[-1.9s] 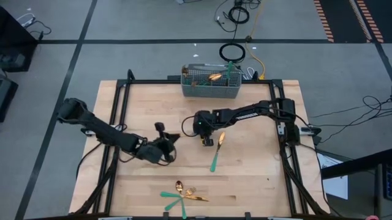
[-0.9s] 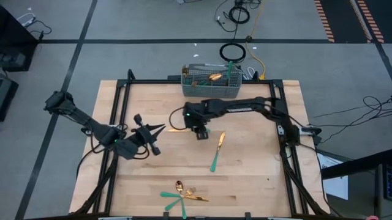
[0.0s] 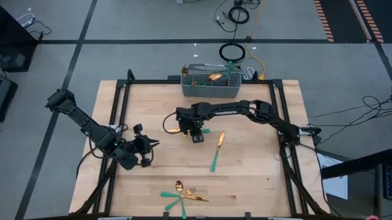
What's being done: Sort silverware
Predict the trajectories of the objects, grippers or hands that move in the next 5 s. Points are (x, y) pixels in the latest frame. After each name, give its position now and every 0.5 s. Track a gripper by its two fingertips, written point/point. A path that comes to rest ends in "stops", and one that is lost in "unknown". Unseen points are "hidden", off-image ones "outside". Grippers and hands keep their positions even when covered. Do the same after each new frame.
gold knife with green handle: (188, 131) (189, 132) (183, 122) (177, 97) (194, 71) (215, 67) (226, 71) (228, 75) stops
robot's left gripper: (160, 141)/(160, 143) (160, 142)/(160, 144) (159, 142)/(160, 144) (160, 142)/(160, 143) (160, 141)/(160, 143) (159, 135)/(159, 137) (159, 131)/(159, 132) (159, 129)/(160, 130) (159, 130)/(160, 131) stops
robot's right gripper: (195, 135)/(194, 130) (194, 132)/(194, 132) (185, 120)/(185, 120) (179, 101)/(179, 101) (193, 70)/(193, 70) (220, 68)/(220, 68) (226, 76)/(226, 76) (224, 75)/(225, 75) (220, 124)/(220, 118) (221, 158)/(217, 153) (217, 162)/(212, 159)

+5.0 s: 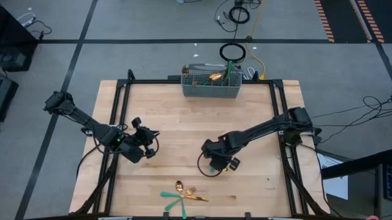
gold knife with green handle: (218, 152) (218, 151) (216, 149) (211, 147) (211, 148) (211, 148) (210, 146) (209, 142) (201, 129) (194, 121) (194, 121)
robot's right gripper: (217, 162)/(212, 159) (217, 158)/(215, 157) (211, 157)/(211, 157) (199, 143)/(199, 143) (202, 144)/(203, 137) (205, 148)/(206, 141) (210, 150)/(210, 149) (207, 144)/(207, 144) (196, 124)/(196, 124) (195, 110)/(196, 110) (185, 116)/(189, 111)

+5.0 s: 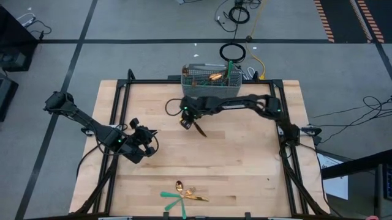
gold knife with green handle: (194, 121) (198, 119) (206, 127) (218, 133) (212, 128) (207, 100) (215, 72) (218, 62) (217, 73) (214, 76) (212, 78)
robot's left gripper: (157, 131)/(158, 132) (157, 131)/(158, 132) (157, 131)/(158, 132) (157, 131)/(158, 132) (157, 131)/(158, 132) (157, 130)/(158, 132) (157, 130)/(158, 132) (157, 129)/(158, 130) (157, 128)/(158, 130) (160, 135)/(161, 136) (168, 165)/(168, 166)
robot's right gripper: (185, 116)/(189, 111) (194, 125)/(196, 122) (204, 128)/(204, 128) (214, 133)/(214, 133) (211, 129)/(211, 129) (197, 101)/(197, 101) (210, 73)/(210, 73) (218, 58)/(218, 58) (216, 70)/(217, 70) (221, 73)/(227, 68) (227, 108)/(231, 101)

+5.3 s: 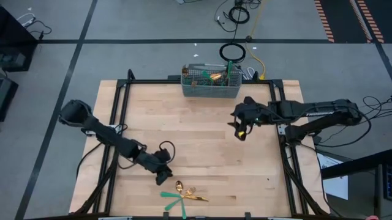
gold spoon with green handle: (182, 199) (182, 199) (182, 201) (192, 176) (203, 144) (198, 98) (194, 72) (193, 77) (195, 82) (197, 85) (197, 85)
robot's left gripper: (172, 172)/(172, 176) (178, 178)/(180, 182) (177, 186)/(178, 189) (184, 172)/(184, 172) (193, 135)/(193, 135) (197, 92)/(197, 92) (183, 60)/(183, 60) (191, 72)/(191, 73) (196, 73)/(198, 78) (178, 143)/(179, 149) (184, 181)/(186, 187)
robot's right gripper: (227, 123)/(230, 115) (231, 136)/(232, 128) (232, 140)/(233, 131) (232, 137)/(234, 129) (232, 137)/(234, 129) (233, 135)/(235, 127) (233, 132)/(235, 124) (233, 131)/(236, 123) (234, 132)/(238, 122) stops

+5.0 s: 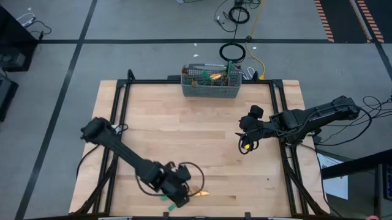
gold fork with green handle: (183, 199) (183, 199) (184, 196) (186, 189) (194, 166) (201, 138) (200, 96) (194, 67) (191, 72) (190, 79) (189, 81)
gold knife with green handle: (185, 196) (185, 196) (186, 194) (189, 188) (199, 167) (207, 150) stops
robot's left gripper: (184, 181)/(186, 187) (184, 191)/(187, 196) (184, 191)/(186, 196) (193, 183)/(193, 183) (207, 154)/(207, 154) (211, 142)/(212, 142) (214, 86)/(214, 87) (197, 59)/(197, 59) (193, 69)/(193, 69) (191, 78)/(192, 79) (196, 85)/(196, 86)
robot's right gripper: (235, 133)/(239, 122) (236, 133)/(239, 122) (237, 133)/(240, 122) (239, 133)/(242, 122) (238, 133)/(242, 122) (239, 133)/(242, 123) (248, 122)/(252, 112) (250, 114)/(256, 105) stops

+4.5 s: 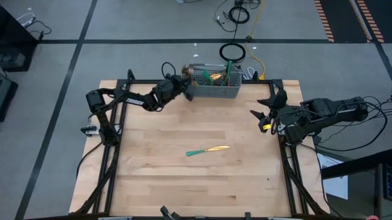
gold knife with green handle: (208, 150) (208, 150) (208, 150) (208, 150) (208, 150) (208, 150) (208, 150) (208, 151) (219, 137) (226, 123) (236, 95)
robot's left gripper: (191, 78)/(192, 79) (196, 85)/(196, 86) (192, 81)/(194, 84) (183, 81)/(186, 85) (169, 97)/(172, 101) (164, 110)/(167, 114) (161, 112)/(164, 116) stops
robot's right gripper: (250, 111)/(257, 102) (250, 112)/(256, 103) (250, 112)/(256, 103) (243, 119)/(248, 108) (211, 143)/(210, 132) (206, 153)/(201, 143) (207, 155)/(204, 148) (206, 151)/(206, 150) (213, 137)/(213, 137) (224, 123)/(224, 123) (228, 102)/(228, 102)

